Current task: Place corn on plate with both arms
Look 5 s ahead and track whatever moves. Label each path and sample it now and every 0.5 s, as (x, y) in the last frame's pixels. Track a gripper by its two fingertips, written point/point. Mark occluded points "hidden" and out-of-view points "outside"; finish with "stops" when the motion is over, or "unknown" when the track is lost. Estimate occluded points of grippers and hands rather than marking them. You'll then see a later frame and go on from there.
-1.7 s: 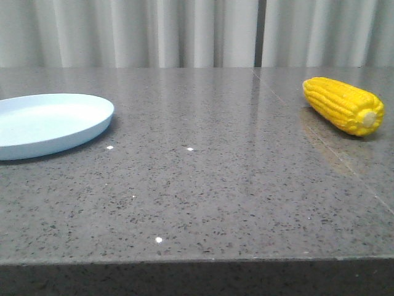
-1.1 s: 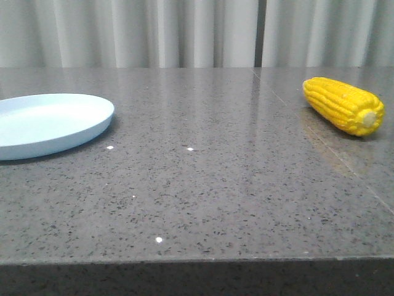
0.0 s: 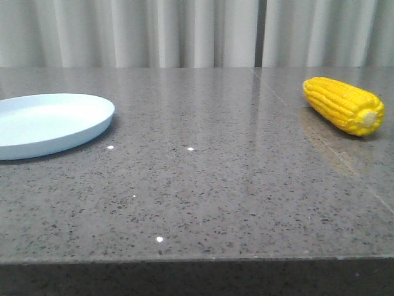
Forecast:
light blue plate: (31, 126) (31, 126) (31, 126) (31, 126) (31, 126) (44, 125) (100, 120) (159, 117) (159, 126) stops
robot's left gripper: outside outside outside outside outside outside (32, 82)/(33, 82) (92, 114)/(94, 114) (45, 67)/(74, 61) outside outside

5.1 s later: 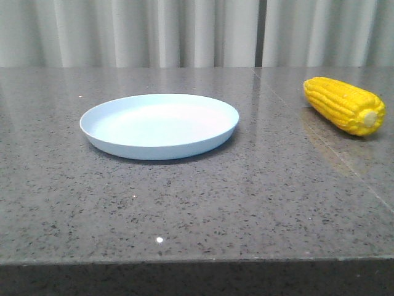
yellow corn cob: (344, 105) (344, 105) (344, 105) (344, 104) (320, 70) (236, 69) (183, 100) (178, 112) stops
robot's right gripper: outside outside (372, 42)/outside (315, 103)/(357, 110) (320, 73)/(349, 80) (190, 56)/(223, 59) (163, 109)/(196, 113) (169, 64)/(219, 73) (329, 10)/(329, 10) outside outside

